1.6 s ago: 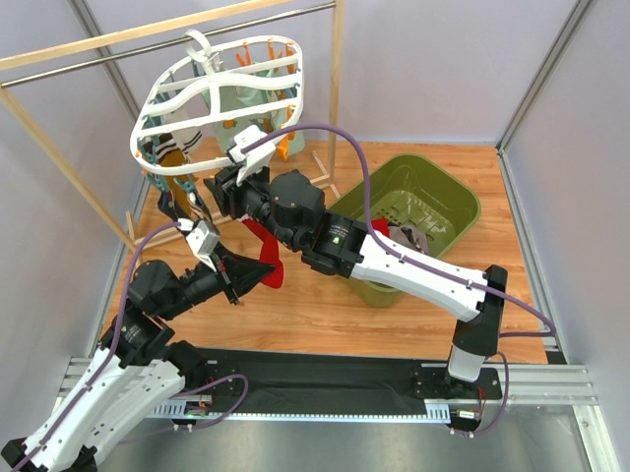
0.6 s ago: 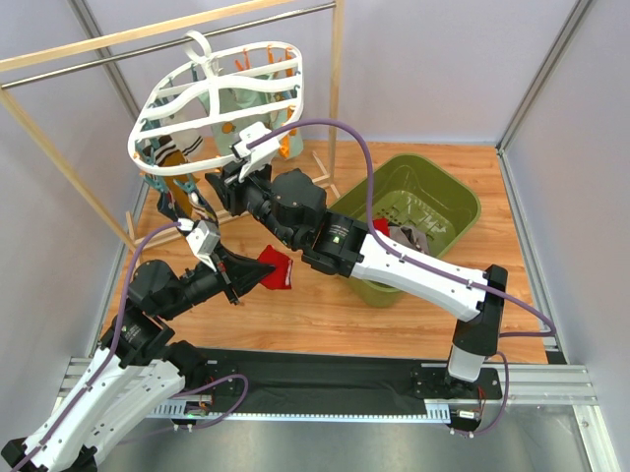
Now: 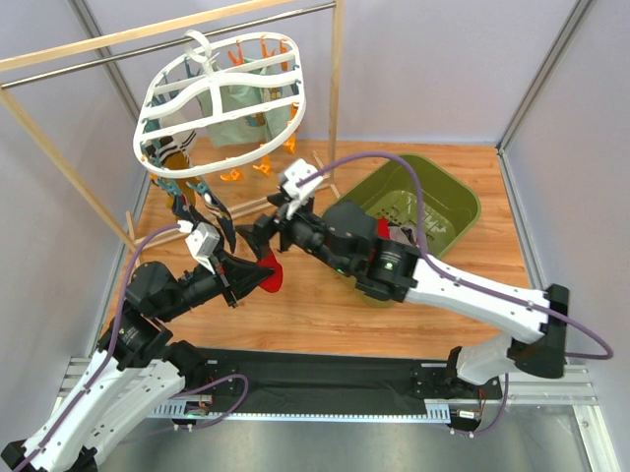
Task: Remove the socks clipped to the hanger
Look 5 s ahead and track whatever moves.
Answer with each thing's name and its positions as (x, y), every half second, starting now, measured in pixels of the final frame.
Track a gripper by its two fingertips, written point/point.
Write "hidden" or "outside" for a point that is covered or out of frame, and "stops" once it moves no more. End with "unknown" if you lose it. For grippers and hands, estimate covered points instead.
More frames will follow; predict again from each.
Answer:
red sock: (270, 272) (279, 262) (289, 251) (369, 222) (384, 229) (409, 234) (404, 233) (389, 232) stops
navy Santa sock: (222, 220) (202, 218) (182, 215) (168, 213) (157, 205) (154, 199) (156, 200) (162, 203) (209, 221) stops
navy Santa sock: (188, 215) (174, 212) (160, 208) (148, 205) (136, 196) (131, 189) (133, 190) (139, 194) (184, 219) (193, 215) (183, 213)
mustard sock with striped cuff: (178, 169) (176, 164) (173, 160) (171, 158) (174, 157) (179, 154) (183, 153) (185, 155) (185, 172) (185, 176) (180, 170)
robot's left gripper: (273, 268)/(273, 268) (283, 263)/(283, 263) (291, 255)/(291, 255) (270, 239)/(283, 251) (227, 243)/(250, 249) (194, 251)/(219, 251) (191, 255)/(215, 255) (197, 254)/(221, 254) (185, 248)/(210, 248) (182, 244)/(209, 243) (181, 230)/(210, 228)
robot's right gripper: (237, 226)/(267, 199) (278, 292)/(295, 253) (284, 256)/(284, 256) (376, 209)/(377, 209) (396, 217)/(421, 219) (264, 183)/(293, 167) (213, 170)/(231, 157) (234, 155)/(242, 150) (288, 124)/(297, 122) (308, 148)/(348, 136) (257, 226)/(283, 204)

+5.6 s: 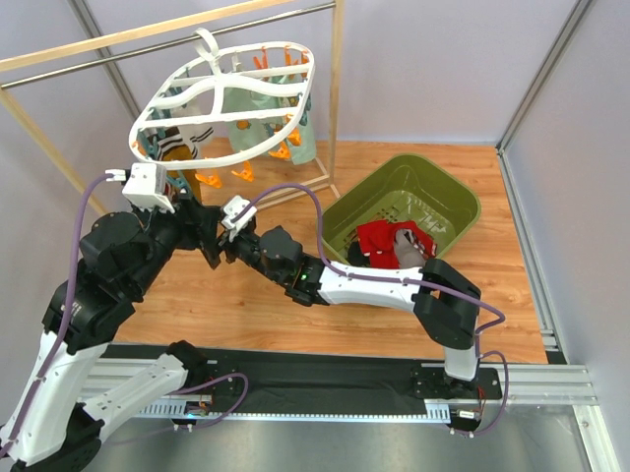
navy Santa sock: (207, 228) (218, 224) (255, 214) (289, 202) (283, 210) (270, 222) (264, 225) (261, 227) stops
navy Santa sock: hidden (178, 206) (206, 216) (231, 225) (232, 222) (216, 218) (211, 218) (214, 218) (217, 218) (221, 218) (224, 219)
mustard sock with striped cuff: (179, 161) (182, 163) (190, 174) (191, 193) (193, 195) (187, 204) (193, 200) stops
white oval clip hanger: (222, 106) (228, 102) (228, 105) (234, 103) stops
robot's left gripper: (191, 205)/(220, 206) (182, 215)/(210, 218) (198, 240)/(225, 247) (227, 249)/(251, 260) (243, 244)/(264, 258) (252, 243)/(273, 260) (272, 249)/(279, 256) (275, 253)/(275, 253) stops
robot's right gripper: (195, 237)/(217, 214) (216, 224)/(216, 224) (267, 198)/(268, 198) (302, 190)/(302, 190) (298, 201)/(298, 201) (279, 221)/(279, 221) (271, 226)/(272, 226) (281, 223)/(287, 214) (275, 169)/(289, 145) (247, 184)/(264, 156) (236, 184)/(257, 156)

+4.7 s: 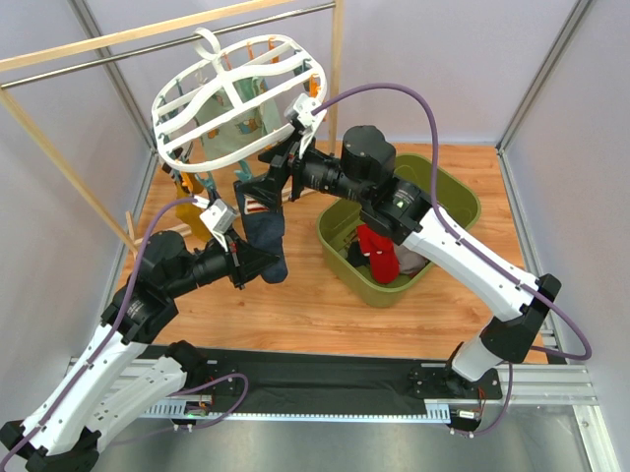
navy Santa sock: (264, 230) (262, 232) (265, 235) (268, 248) (268, 261) (268, 260) (293, 254) (337, 245) (381, 237) (396, 238) (396, 241)
navy Santa sock: (222, 218) (225, 219) (225, 219) (226, 219) (230, 219) (228, 219) (210, 217) (191, 211) (171, 206) (196, 225) (214, 225)
mustard sock with striped cuff: (191, 201) (194, 203) (195, 203) (194, 203) (194, 201) (191, 200) (185, 196) (183, 183) (181, 171) (178, 166) (194, 182)
white oval clip hanger: (238, 103) (237, 104) (238, 104) (238, 104) (237, 103) (236, 104) (234, 105) (230, 105) (225, 106) (224, 103) (230, 100)
robot's left gripper: (278, 255)/(278, 255) (279, 257)/(279, 257) (279, 257)/(279, 257) (279, 259)/(279, 259) (277, 260)/(277, 260) (277, 257)/(277, 257) (287, 255)/(287, 255) (270, 244)/(282, 255) (235, 216)/(255, 226) (246, 184)/(268, 193) (291, 162)/(309, 174)
robot's right gripper: (239, 185)/(259, 157) (234, 178)/(254, 155) (229, 170)/(239, 159) (232, 166)/(236, 162) (236, 181)/(252, 162) (279, 260)/(292, 223) (283, 271)/(284, 269) (339, 224)/(339, 224) (401, 206)/(401, 206) (399, 198)/(426, 198) (390, 200)/(425, 196)

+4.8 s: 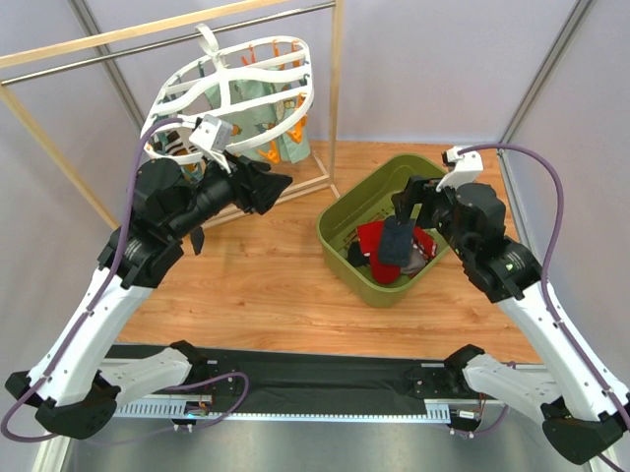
navy Santa sock: (195, 228) (255, 218) (236, 230) hidden (219, 206) (250, 233) (288, 211) (307, 200) (294, 217) (289, 220) (286, 220)
mustard sock with striped cuff: (185, 169) (213, 211) (210, 226) (200, 204) (188, 204) (204, 202) (230, 216) (235, 201) (222, 217) (223, 216) (218, 207)
white oval clip hanger: (227, 100) (235, 99) (240, 102) (240, 99) (235, 103) (242, 99) stops
robot's left gripper: (270, 165)/(290, 176) (308, 181)/(323, 194) (301, 199)/(311, 218) (277, 193)/(290, 214) (185, 194)/(212, 202) (175, 222)/(203, 226) (247, 239)/(267, 253) (268, 228)/(288, 244) (277, 224)/(296, 243) (294, 231)/(294, 231) (294, 234)/(294, 234)
robot's right gripper: (393, 196)/(427, 194) (376, 208)/(410, 202) (276, 241)/(298, 211) (216, 230)/(241, 201) (215, 202)/(215, 202) (250, 223)/(250, 223) (286, 210)/(286, 210) (307, 195)/(307, 195) (294, 212)/(294, 212) (289, 218)/(289, 217) (293, 196)/(305, 180)

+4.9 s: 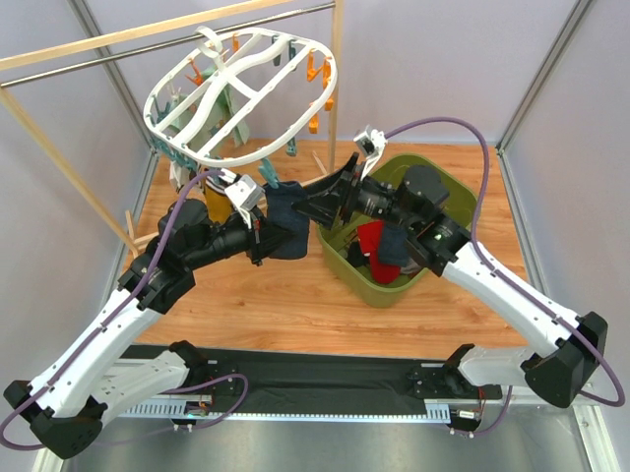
navy Santa sock: (286, 220) (286, 221) (286, 223) (286, 223) (285, 240) (283, 252) (286, 248) (299, 236) (341, 227) (383, 218) (387, 220)
mustard sock with striped cuff: (219, 206) (218, 210) (217, 214) (218, 216) (218, 213) (223, 210) (225, 209) (212, 209) (209, 206) (206, 204) (215, 208)
robot's left gripper: (294, 234)/(294, 234) (293, 235)/(293, 235) (293, 236)/(293, 236) (295, 237)/(295, 237) (293, 242)/(293, 242) (290, 248)/(290, 248) (291, 249)/(291, 249) (294, 244)/(301, 256) (258, 233)/(278, 244) (213, 224)/(239, 226) (185, 168)/(213, 170)
robot's right gripper: (292, 203)/(302, 188) (278, 171)/(292, 150) (258, 174)/(272, 153) (249, 174)/(265, 153) (256, 163)/(258, 161) (257, 182)/(273, 162) (294, 270)/(302, 237) (304, 255)/(304, 255) (397, 208)/(398, 208) (349, 188)/(375, 182) (325, 195)/(352, 182)

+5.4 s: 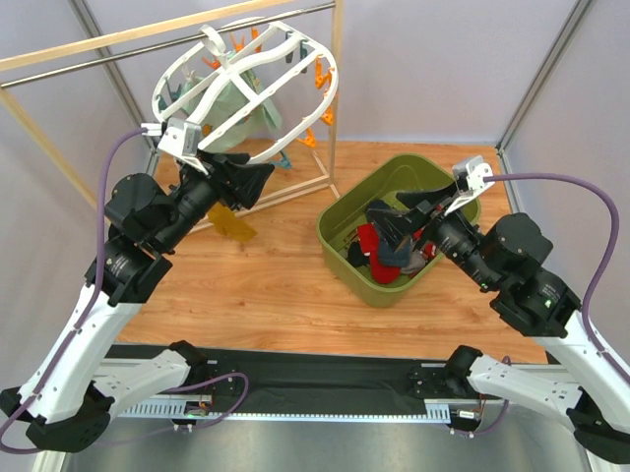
mustard sock with striped cuff: (224, 212) (236, 212) (241, 207) (245, 224) (277, 233) (282, 235) (274, 235) (271, 233) (268, 231) stops
robot's left gripper: (249, 155)/(272, 164) (260, 161)/(281, 177) (167, 194)/(197, 203) (164, 224)/(197, 228) (211, 234)/(238, 245) (254, 239)/(274, 257) (262, 239)/(279, 256) (274, 247)/(274, 247) (270, 252)/(270, 252) stops
robot's right gripper: (366, 210)/(393, 194) (285, 242)/(307, 216) (229, 235)/(248, 205) (237, 227)/(237, 227) (281, 237)/(281, 236) (281, 244)/(282, 243) (269, 245)/(269, 245) (248, 231)/(258, 209) (225, 185)/(241, 165) (226, 179)/(245, 160) (244, 177)/(259, 157)

